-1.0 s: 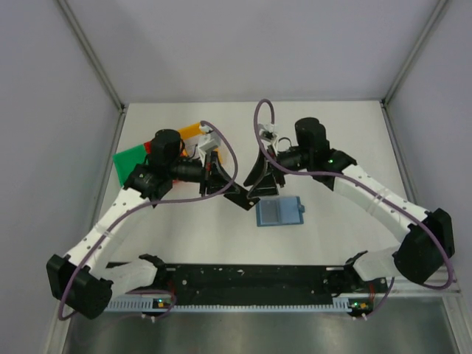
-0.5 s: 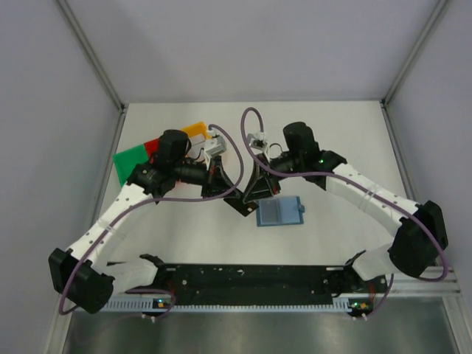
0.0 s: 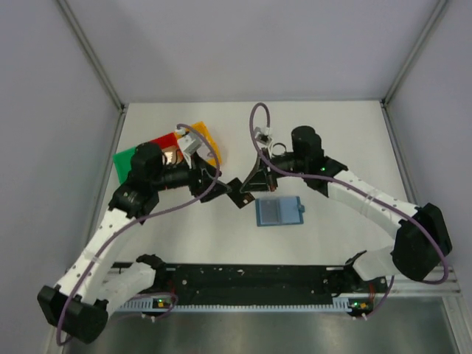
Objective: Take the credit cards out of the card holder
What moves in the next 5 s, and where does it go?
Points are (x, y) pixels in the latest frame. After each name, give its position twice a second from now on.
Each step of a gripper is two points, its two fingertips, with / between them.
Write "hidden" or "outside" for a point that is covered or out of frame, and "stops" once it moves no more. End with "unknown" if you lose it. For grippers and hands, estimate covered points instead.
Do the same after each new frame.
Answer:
black credit card: (240, 192) (241, 167) (235, 154) (221, 148) (194, 146) (144, 151) (134, 162) (138, 172) stops
robot's left gripper: (223, 173)/(231, 187) (217, 163)/(225, 170) (231, 161)/(236, 166) (235, 158)/(235, 158) (184, 146)/(184, 146) (133, 156)/(133, 156) (132, 165)/(132, 165) (139, 170)/(139, 170) (130, 169)/(136, 167) (113, 151)/(137, 144) (101, 155)/(131, 143)
robot's right gripper: (239, 190)/(239, 190) (244, 161)/(244, 161) (245, 157)/(245, 157) (244, 157)/(244, 156) (248, 192)/(260, 178) (261, 212)/(273, 195) (263, 215)/(275, 198) (264, 215)/(276, 197) (266, 216)/(278, 198) (279, 191)/(301, 182) (330, 145)/(362, 148)

